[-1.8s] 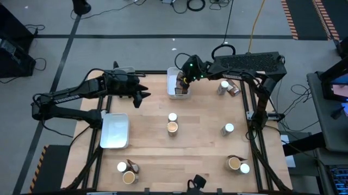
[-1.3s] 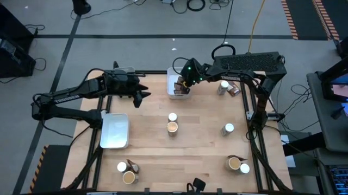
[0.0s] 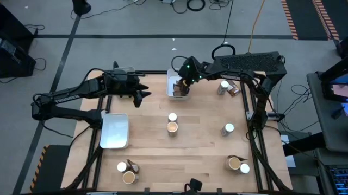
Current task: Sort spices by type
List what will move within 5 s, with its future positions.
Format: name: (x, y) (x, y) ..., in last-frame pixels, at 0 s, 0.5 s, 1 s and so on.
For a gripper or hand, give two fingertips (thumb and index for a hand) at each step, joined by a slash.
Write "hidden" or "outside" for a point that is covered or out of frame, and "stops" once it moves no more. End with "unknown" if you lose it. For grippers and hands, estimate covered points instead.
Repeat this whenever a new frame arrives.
robot's left gripper: (149, 88)/(151, 93) (149, 88)/(151, 93) (152, 86)/(155, 91) (162, 89)/(164, 95) (162, 90)/(164, 95) (162, 90)/(164, 95) (162, 91)/(164, 96) (162, 91)/(164, 96) (162, 92)/(163, 97) (163, 94)/(164, 99) (163, 95)/(164, 100)
robot's right gripper: (179, 82)/(179, 81) (186, 76)/(187, 75) (212, 72)/(213, 71) (226, 82)/(228, 81) (225, 79)/(231, 79) (224, 81)/(231, 82) (223, 83)/(230, 84) (221, 86)/(228, 88) (221, 83)/(229, 83) (225, 81)/(232, 81) (226, 87)/(233, 85)

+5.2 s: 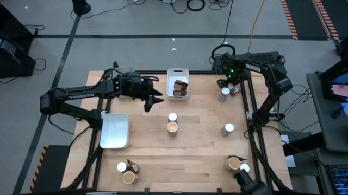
brown spice packet: (233, 88) (231, 88) (230, 88) (228, 87) (229, 88) (229, 90) (229, 92) (223, 83) (201, 75) (179, 73) (174, 76)
robot's left gripper: (163, 95)/(164, 100) (163, 95)/(164, 100) (163, 95)/(164, 100) (163, 95)/(164, 100) (163, 95)/(164, 100) (163, 95)/(164, 100) (163, 95)/(164, 100) (163, 94)/(165, 99) (166, 81)/(168, 85) (166, 75)/(169, 79) (172, 80)/(175, 84)
robot's right gripper: (226, 89)/(233, 86) (227, 92)/(231, 89) (228, 90)/(228, 90) (224, 82)/(226, 81) (225, 88)/(232, 85) (222, 93)/(230, 90) (225, 92)/(227, 92) (220, 82)/(220, 82) (199, 72)/(199, 72) (178, 77)/(178, 77) (174, 81)/(174, 81)

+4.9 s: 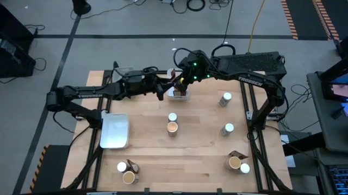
brown spice packet: (174, 76) (175, 77) (175, 77) (173, 77) (171, 76) (168, 76) (165, 79) (172, 68) (177, 71) (181, 74) (180, 80)
robot's left gripper: (172, 80)/(175, 84) (170, 77)/(173, 81) (171, 78)/(173, 81) (172, 81)/(172, 81) (170, 78)/(170, 78) (159, 71)/(159, 71) (160, 74)/(160, 74) (171, 62)/(171, 62) (178, 62)/(178, 62) (180, 69)/(180, 69) (180, 75)/(180, 75)
robot's right gripper: (174, 80)/(174, 80) (175, 82)/(175, 82) (174, 81)/(174, 81) (174, 81)/(174, 81) (173, 82)/(174, 80) (179, 89)/(180, 81) (185, 89)/(186, 81) (194, 83)/(196, 75) (198, 84)/(199, 76) (197, 84)/(198, 76) (195, 87)/(198, 80)

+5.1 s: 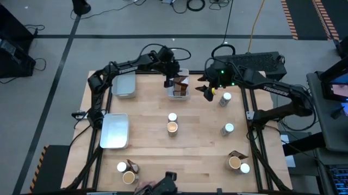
human hand on the left: (157, 188)/(154, 181) (156, 189)/(152, 183) (157, 187)/(150, 184) (155, 187)/(147, 187) outside outside outside outside outside outside outside
robot's left gripper: (179, 77)/(179, 77) (177, 76)/(177, 78) (176, 77)/(176, 80) (174, 68)/(174, 72) (157, 96)/(157, 99) (141, 130)/(140, 134) (125, 142)/(123, 147) (121, 131)/(119, 136) (129, 149)/(126, 153) (132, 156)/(130, 161) (131, 157)/(133, 159)
robot's right gripper: (196, 88)/(198, 81) (195, 89)/(197, 82) (195, 89)/(197, 82) (195, 89)/(197, 82) (192, 93)/(193, 86) (185, 109)/(183, 101) (177, 125)/(175, 116) (166, 143)/(166, 134) (167, 151)/(169, 142) (173, 153)/(175, 144) (174, 147)/(173, 138)

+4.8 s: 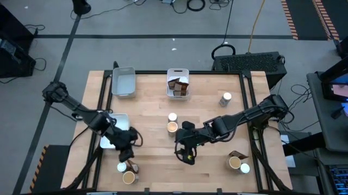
brown spice packet: (133, 166) (133, 166) (133, 166) (133, 166) (133, 167) (134, 167) (134, 167) (134, 167) (136, 159) (144, 123) (152, 86)
robot's left gripper: (133, 155)/(134, 158) (126, 162)/(129, 163) (123, 165)/(127, 165) (125, 166)/(129, 166) (126, 166)/(130, 166) (128, 165)/(132, 165) (130, 164)/(134, 164) (131, 165)/(134, 164) (136, 161)/(136, 161) (145, 135)/(146, 135) (148, 82)/(148, 82)
robot's right gripper: (175, 151)/(175, 142) (179, 147)/(177, 138) (185, 142)/(181, 134) (185, 140)/(181, 132) (185, 140)/(181, 132) (185, 140)/(181, 132) (185, 140)/(181, 132) (185, 140)/(181, 132) (186, 140)/(183, 131) (197, 127)/(192, 119) (198, 116)/(196, 107)

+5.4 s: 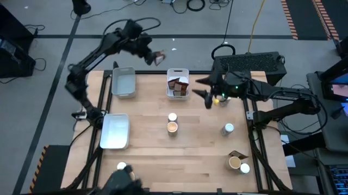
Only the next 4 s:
brown spice packet: (158, 57) (165, 62) (172, 66) (174, 71) (174, 76) (177, 79) stops
human hand on the left: outside outside (152, 179)/(145, 177) (153, 180)/(146, 178) (155, 183)/(149, 181) (158, 185)/(151, 185) (159, 184)/(152, 185) (161, 182)/(153, 185) (162, 178)/(154, 181)
robot's left gripper: (157, 56)/(157, 56) (169, 60)/(169, 60) (170, 63)/(170, 63) (170, 67)/(170, 67) (170, 70)/(170, 70) (172, 74)/(172, 74) (173, 74)/(173, 76) (173, 71)/(172, 74) (178, 69)/(178, 72)
robot's right gripper: (193, 89)/(196, 81) (194, 83)/(199, 76) (197, 79)/(202, 72) (198, 77)/(202, 70) stops

